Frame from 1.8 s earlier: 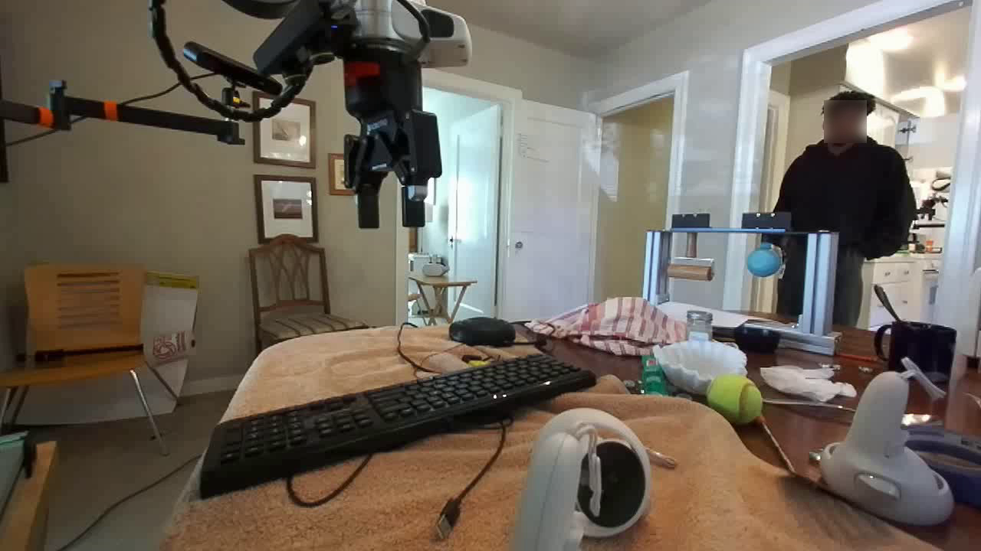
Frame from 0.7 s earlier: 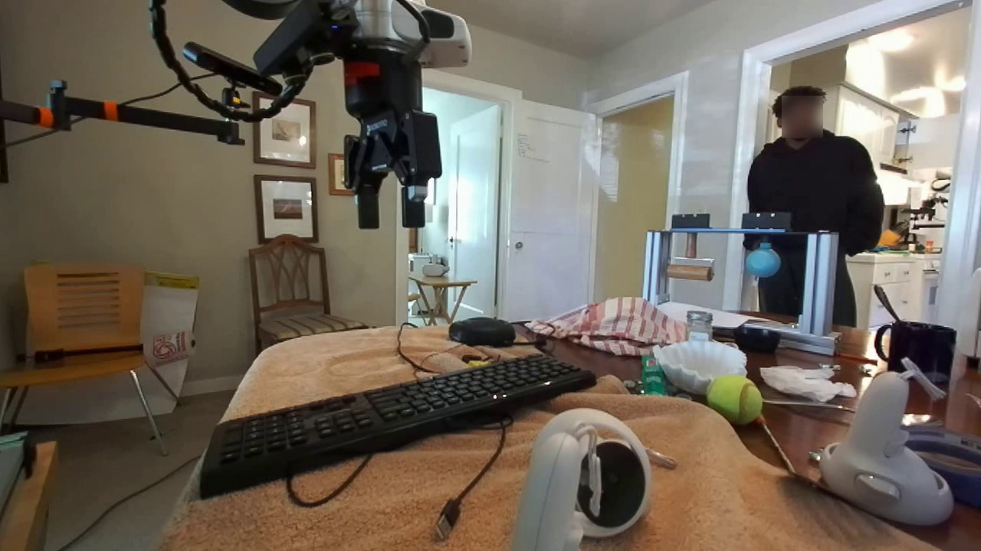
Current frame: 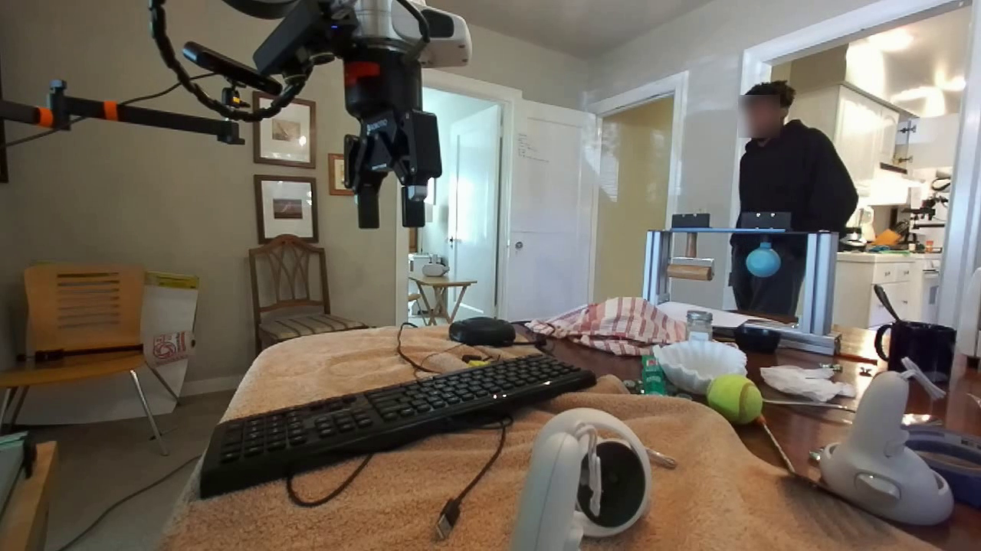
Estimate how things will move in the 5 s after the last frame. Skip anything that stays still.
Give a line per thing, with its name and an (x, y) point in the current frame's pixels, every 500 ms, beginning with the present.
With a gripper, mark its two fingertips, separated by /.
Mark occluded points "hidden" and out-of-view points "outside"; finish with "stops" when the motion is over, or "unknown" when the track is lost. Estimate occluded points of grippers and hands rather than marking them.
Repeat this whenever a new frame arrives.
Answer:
gripper: (414, 228)/(371, 230) (414, 228)/(371, 230) (414, 228)/(371, 230) (440, 213)/(396, 216) (484, 222)/(434, 225) (514, 238)/(461, 239) (516, 237)/(463, 238) (526, 238)/(474, 240) (526, 265)/(477, 263) (514, 291)/(467, 283) (493, 310)/(445, 299)

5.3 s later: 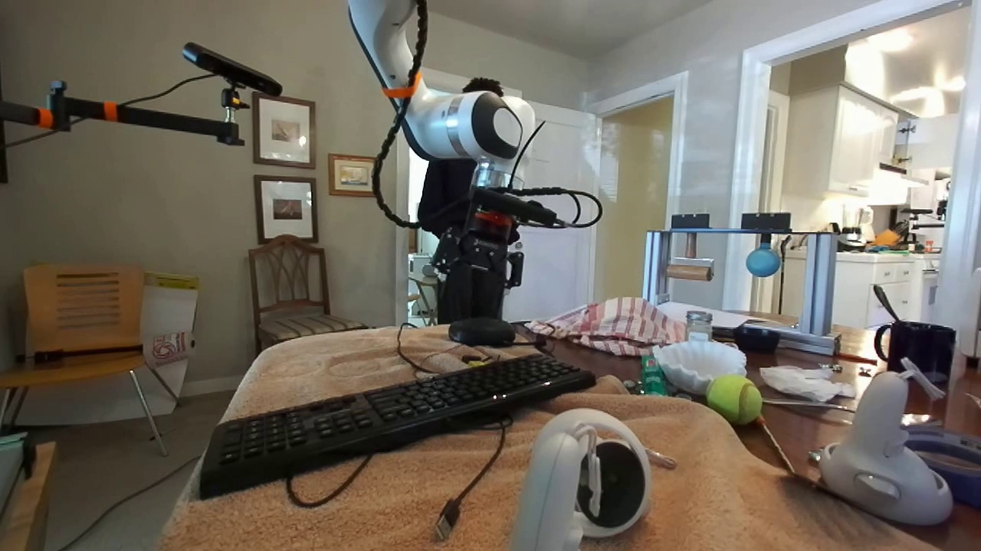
green and black hex key set: (481, 364) (481, 364) (481, 364) (481, 364) (481, 364) (481, 364) (481, 364) (483, 361) (485, 358) (488, 354) (493, 345)
gripper: (495, 308)/(447, 298) (505, 325)/(456, 316) (505, 351)/(457, 341) (510, 357)/(465, 348) (514, 365)/(473, 356) (515, 370)/(474, 361) (514, 373)/(474, 364) (508, 377)/(474, 369) (495, 376)/(475, 371) (493, 375)/(473, 369) (488, 363)/(470, 358)

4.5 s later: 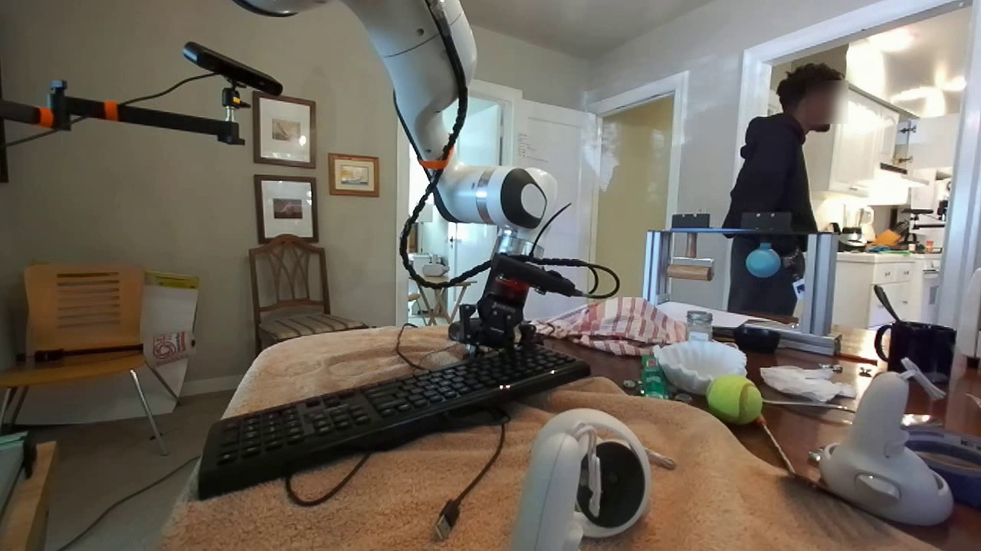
green and black hex key set: (487, 355) (492, 346) (497, 336) (501, 331) (501, 339) (501, 346) stops
gripper: (493, 375)/(473, 369) (488, 364)/(470, 360) (496, 345)/(478, 340) (507, 333)/(490, 326) (511, 331)/(493, 323) (502, 313)/(500, 312) (509, 322)/(489, 315) (522, 336)/(477, 325) (516, 344)/(472, 335) (517, 347)/(475, 339) (508, 350)/(479, 345)

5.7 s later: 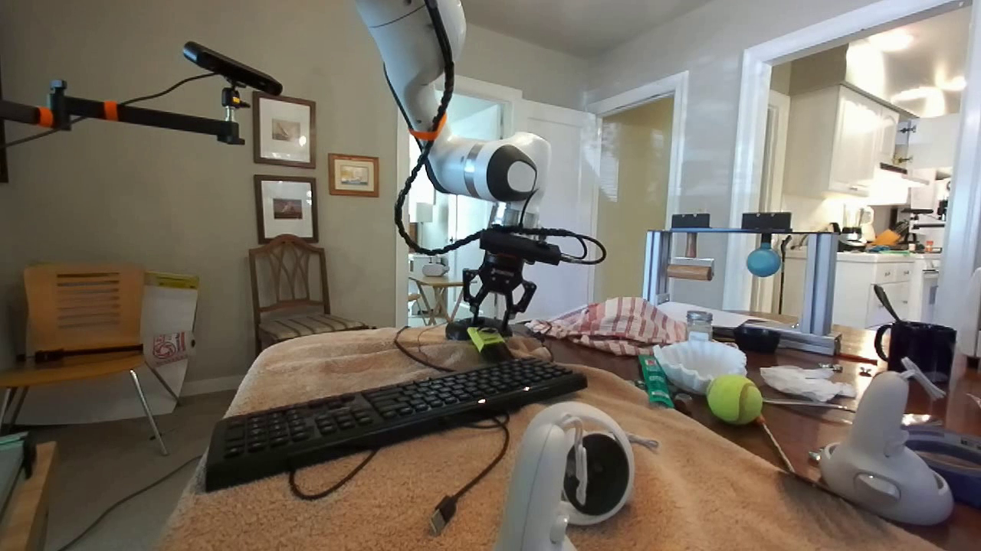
green and black hex key set: (490, 344) (490, 344) (490, 344) (490, 344) (490, 344) (490, 344) (490, 344) (491, 345) (494, 345) (495, 336) (493, 318)
white VR controller: (564, 476) (564, 476) (564, 476) (564, 476) (564, 476) (564, 476) (564, 476) (564, 476) (564, 476) (556, 474) (539, 471)
gripper: (502, 331)/(475, 326) (498, 298)/(471, 293) (499, 317)/(473, 315) (502, 326)/(474, 326) (509, 333)/(465, 332) (505, 337)/(460, 337) (505, 343)/(463, 342) (505, 349)/(467, 347) (500, 352)/(479, 351) (492, 347)/(478, 347) (489, 320)/(476, 319)

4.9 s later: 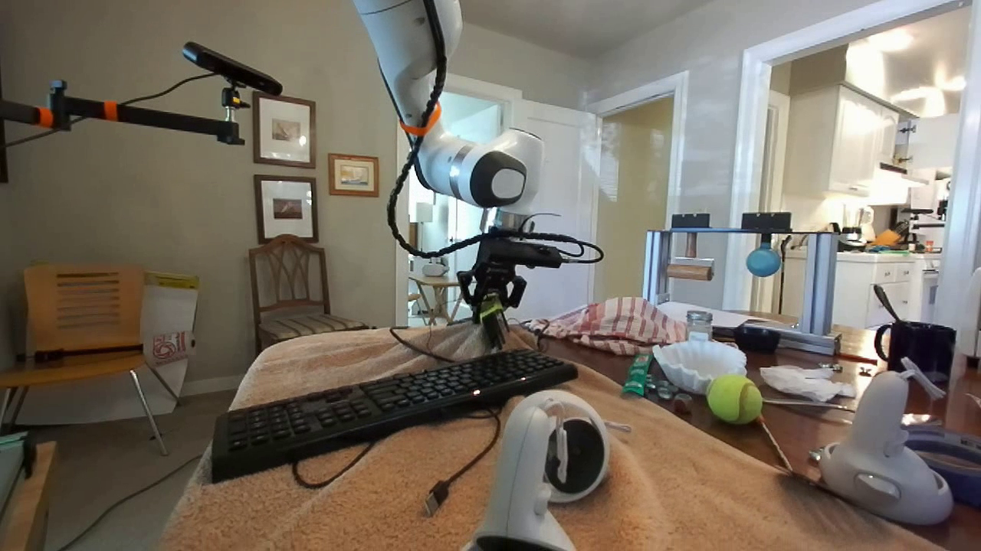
green and black hex key set: (492, 320) (495, 308) (495, 309) (496, 306) (494, 298) (495, 288) (494, 279) (507, 275) (540, 277) (561, 275) (555, 271)
gripper: (489, 323)/(476, 323) (491, 312)/(478, 312) (491, 315)/(478, 314) (490, 316)/(479, 315) (488, 310)/(478, 309) (486, 303)/(480, 303) (486, 295)/(480, 294) (495, 282)/(490, 281) (543, 287)/(537, 287) (567, 290)/(561, 290) (562, 281)/(556, 281)

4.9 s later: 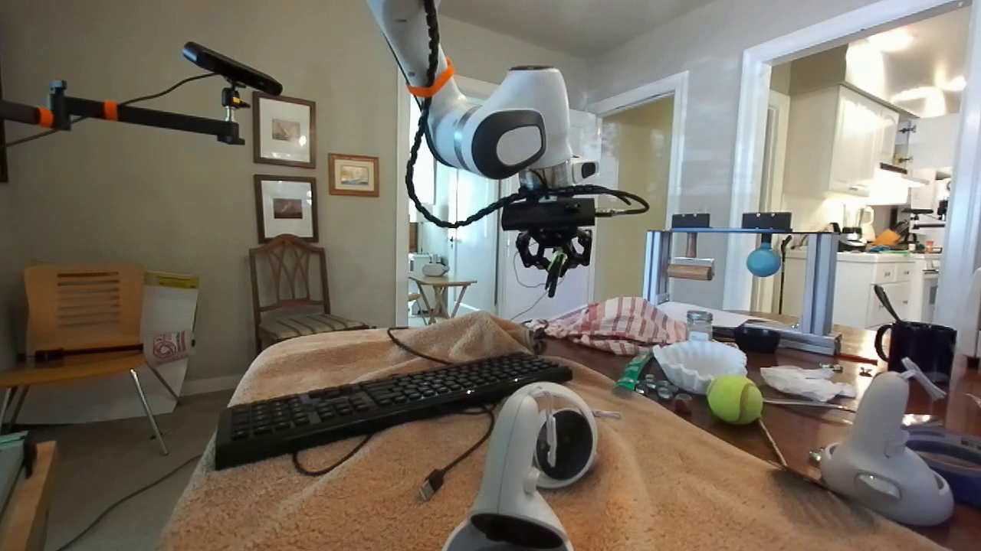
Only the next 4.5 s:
green and black hex key set: (556, 271) (544, 271) (545, 270) (552, 269) (560, 268) (572, 264) (578, 279) (590, 300) (604, 322) (625, 337)
gripper: (561, 281)/(555, 281) (562, 296)/(556, 297) (550, 296)/(544, 298) (549, 299)/(543, 300) (568, 295)/(562, 296) (587, 285)/(581, 287) (592, 301)/(586, 304) (602, 335)/(595, 337) (622, 355)/(615, 356) (628, 357)/(621, 358)

